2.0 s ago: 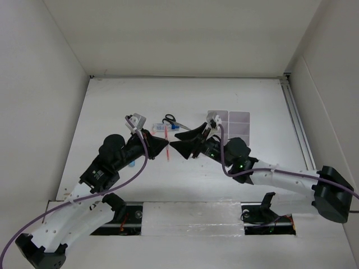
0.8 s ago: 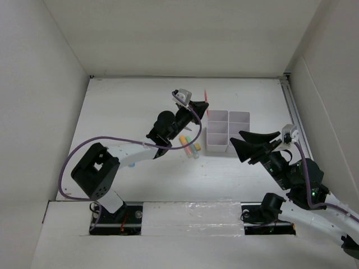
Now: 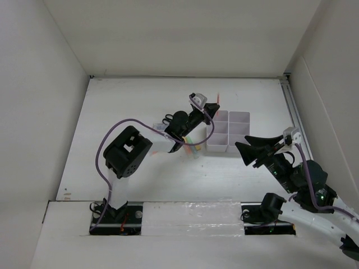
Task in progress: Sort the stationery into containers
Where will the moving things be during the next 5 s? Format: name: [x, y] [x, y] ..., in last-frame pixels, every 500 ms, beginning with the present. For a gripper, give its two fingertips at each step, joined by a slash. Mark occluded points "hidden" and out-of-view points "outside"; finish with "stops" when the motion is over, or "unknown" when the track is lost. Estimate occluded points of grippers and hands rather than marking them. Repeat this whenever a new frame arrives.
thin neon pink pen: [218, 106] [220, 110] [221, 111] [220, 113] [221, 114] [221, 115] [221, 119] [219, 120] hidden hidden hidden
robot's left gripper: [218, 105]/[218, 105] [220, 108]/[220, 108] [222, 109]/[222, 110] [221, 113]/[221, 113] [222, 113]/[222, 114] [222, 116]/[222, 116] [222, 116]/[223, 117] [220, 113]/[226, 118] [218, 114]/[228, 122] [217, 110]/[231, 121] [195, 103]/[217, 107]
robot's right gripper: [235, 141]/[244, 135] [235, 142]/[244, 136] [238, 143]/[247, 137] [239, 144]/[248, 138] [241, 144]/[249, 139] stops

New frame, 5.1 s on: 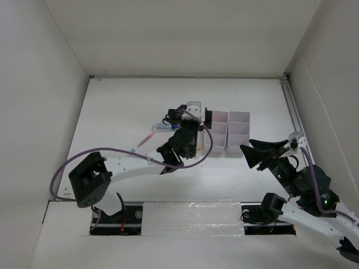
thin salmon orange pen: [162, 147] [162, 147] [162, 147] hidden hidden hidden hidden hidden [168, 152] hidden [193, 107]
robot's left gripper: [181, 106]/[204, 107] [126, 119]/[144, 108] [146, 134]/[164, 129] [155, 144]/[172, 143] [160, 142]/[175, 141] [158, 148]/[174, 146] [156, 151]/[169, 149] [164, 151]/[165, 150] [166, 151]/[166, 151] [169, 131]/[169, 131] [198, 96]/[198, 96]
robot's right gripper: [240, 144]/[249, 139] [236, 143]/[245, 138] [226, 149]/[234, 141] [227, 157]/[234, 146] [226, 160]/[233, 148] [227, 160]/[233, 149] [228, 160]/[235, 149] [232, 158]/[239, 148] [233, 157]/[240, 147] [239, 154]/[247, 145] [248, 147]/[256, 140]

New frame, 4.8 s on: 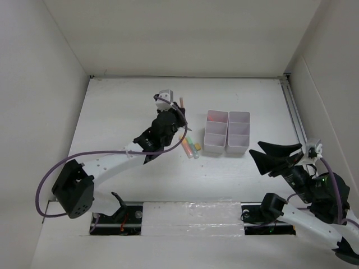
thin salmon orange pen: [182, 110] [211, 100] [216, 105] [219, 108] [220, 110] [220, 111] hidden hidden hidden [213, 120] [213, 120]
robot's left gripper: [182, 109]/[182, 109] [212, 98]/[212, 98] [221, 102]/[221, 102] [221, 107]/[221, 107] [221, 109]/[221, 109] [221, 109]/[222, 110] [218, 117]/[227, 123] [215, 107]/[232, 117] [162, 85]/[183, 79] [132, 118]/[150, 112] [139, 122]/[156, 126]
robot's right gripper: [249, 148]/[257, 141] [247, 148]/[255, 141] [246, 149]/[254, 142] [245, 150]/[253, 144] [246, 150]/[254, 144] [244, 151]/[253, 144] [244, 151]/[252, 144] [243, 152]/[251, 144] [238, 154]/[246, 146] [224, 163]/[230, 152] [230, 171]/[234, 156]

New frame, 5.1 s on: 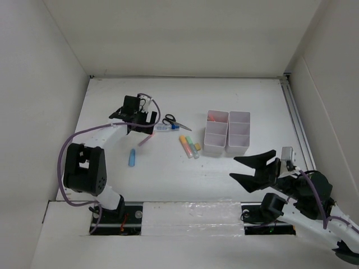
mauve pen with pink cap: [146, 139] [146, 139] [146, 139] [148, 138] [147, 138] [167, 124] [198, 102] [210, 103] [216, 104] [220, 107] [220, 115]
robot's left gripper: [134, 125]/[151, 130] [137, 134]/[151, 140] [140, 135]/[149, 138] [144, 137]/[150, 139] [148, 142]/[148, 142] [156, 106]/[157, 106] [198, 97]/[198, 97] [211, 100]/[211, 100] [218, 103]/[218, 103] [220, 104]/[220, 104] [222, 110]/[223, 111]
robot's right gripper: [229, 173]/[233, 157] [229, 175]/[232, 159] [230, 175]/[234, 159] [234, 175]/[238, 160] [235, 175]/[238, 160] [237, 170]/[242, 156] [230, 157]/[238, 146] [230, 151]/[238, 141] stops

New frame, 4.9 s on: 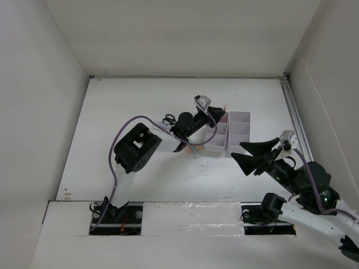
mauve pen with pink cap: [222, 114] [212, 120] stops
orange highlighter: [186, 146] [186, 146] [186, 146] [186, 146] [186, 146] [186, 146] [186, 146] [186, 146] [186, 146] [182, 149] [177, 144]
robot's left gripper: [222, 109]/[223, 110] [218, 111]/[226, 117] [179, 77]/[201, 75] [131, 116]/[149, 104] [127, 133]/[145, 118] [103, 148]/[120, 133] [111, 143]/[131, 131] stops
robot's right gripper: [231, 152]/[239, 142] [230, 152]/[239, 143] [229, 152]/[237, 142] [213, 152]/[227, 140] [191, 152]/[200, 144] [175, 144]/[185, 138] [177, 146]/[186, 140] [178, 146]/[187, 141] [179, 148]/[188, 143] [180, 148]/[183, 146] [173, 143]/[177, 141]

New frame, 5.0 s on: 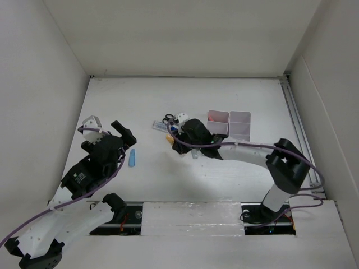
orange highlighter: [176, 146] [224, 99] [241, 100] [241, 103] [239, 105] stops
robot's right gripper: [174, 146]/[177, 144] [217, 100]/[222, 98] [240, 99]/[244, 97] [236, 105]/[239, 103] stops

